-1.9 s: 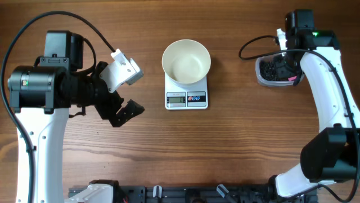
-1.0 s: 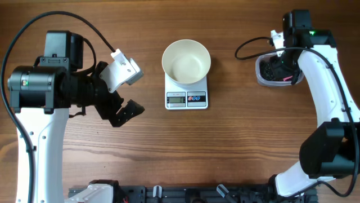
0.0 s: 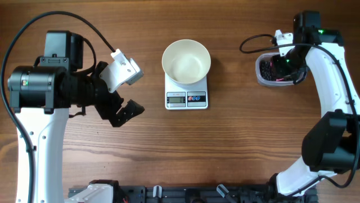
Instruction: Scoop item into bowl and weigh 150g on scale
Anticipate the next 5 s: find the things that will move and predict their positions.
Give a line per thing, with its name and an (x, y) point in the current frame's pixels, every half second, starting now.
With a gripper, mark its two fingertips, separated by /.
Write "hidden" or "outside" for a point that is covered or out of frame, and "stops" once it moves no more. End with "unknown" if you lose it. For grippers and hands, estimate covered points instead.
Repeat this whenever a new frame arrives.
pink scoop with blue handle: (280, 72) (277, 70) (277, 70) (278, 70) (280, 71) (284, 71) (287, 71) (287, 69) (277, 60) (241, 54) (213, 48)
robot's right gripper: (278, 73)/(279, 73) (276, 73)/(277, 73) (277, 75)/(278, 75) (279, 76)/(279, 76) (283, 77)/(283, 77) (289, 78)/(289, 78) (298, 79)/(298, 79) (298, 77)/(298, 77) (288, 69)/(288, 69) (251, 62)/(251, 62) (223, 54)/(224, 54)

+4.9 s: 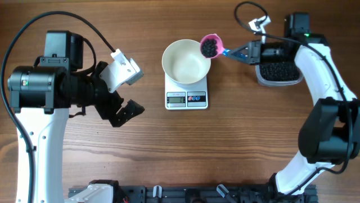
pink scoop with blue handle: (215, 48) (204, 48) (201, 52) (198, 55) (196, 57) (197, 58) (196, 55) hidden hidden (267, 23) hidden
robot's right gripper: (227, 54)/(227, 55) (215, 54)/(216, 54) (208, 59)/(209, 59) (205, 62)/(205, 62) (205, 62)/(205, 62) (206, 64)/(206, 63) (204, 61)/(205, 61) (207, 56)/(208, 56) (209, 50)/(209, 50) (294, 49)/(295, 49) (289, 65)/(290, 65)

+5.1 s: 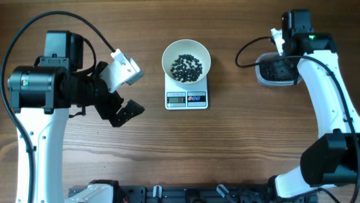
pink scoop with blue handle: hidden hidden hidden hidden hidden (275, 69) (281, 70) (285, 73) (285, 73) (284, 73) (286, 70)
robot's right gripper: (291, 67)/(292, 66) (292, 74)/(293, 74) (283, 77)/(284, 77) (277, 77)/(278, 77) (275, 81)/(276, 81) (276, 81)/(277, 81) (280, 81)/(281, 81) (287, 82)/(288, 82) (285, 81)/(285, 81) (283, 81)/(284, 81) (291, 78)/(291, 78)

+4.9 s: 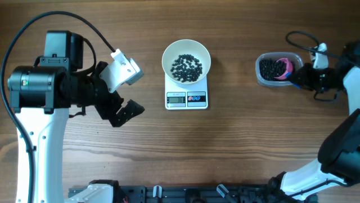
pink scoop with blue handle: (286, 71) (286, 68) (287, 68) (283, 61) (279, 52) (241, 50) (211, 48) (212, 48) (208, 48) (206, 49) (203, 48)
robot's right gripper: (289, 78)/(289, 78) (290, 75)/(290, 75) (293, 77)/(294, 78) (290, 74)/(290, 75) (285, 63)/(285, 63) (242, 52)/(242, 52) (219, 61)/(219, 61) (222, 58)/(223, 58) (215, 62)/(215, 61) (214, 60)/(215, 60) (212, 60)/(213, 59)

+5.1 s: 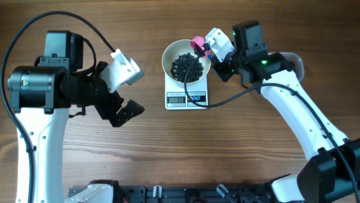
pink scoop with blue handle: (202, 48) (199, 44) (221, 47) (265, 52) (283, 60) (276, 66) (274, 69) (275, 73) (277, 72) (280, 72) (273, 69)
robot's right gripper: (213, 60)/(213, 59) (211, 55)/(211, 55) (218, 61)/(219, 61) (277, 68)/(278, 68) (288, 73)/(289, 73) (278, 76)/(278, 76) (275, 78)/(276, 78) (274, 81)/(275, 81) (275, 82)/(276, 82) (281, 83)/(282, 83) (277, 82)/(277, 82)

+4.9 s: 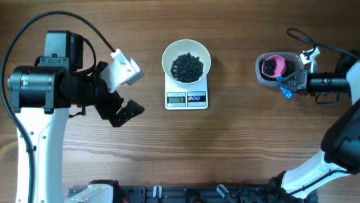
pink scoop with blue handle: (276, 71) (264, 62) (227, 49) (196, 54) (196, 52) (196, 52) hidden hidden hidden (279, 73) (280, 74)
robot's right gripper: (278, 83)/(278, 83) (264, 76)/(264, 76) (231, 63)/(232, 63) (204, 65)/(205, 64) (205, 63)/(206, 62) (207, 60)/(207, 59) (207, 59)/(207, 59) (207, 57)/(208, 57) (241, 47)/(242, 47) (290, 73)/(290, 72) (282, 85)/(283, 85)

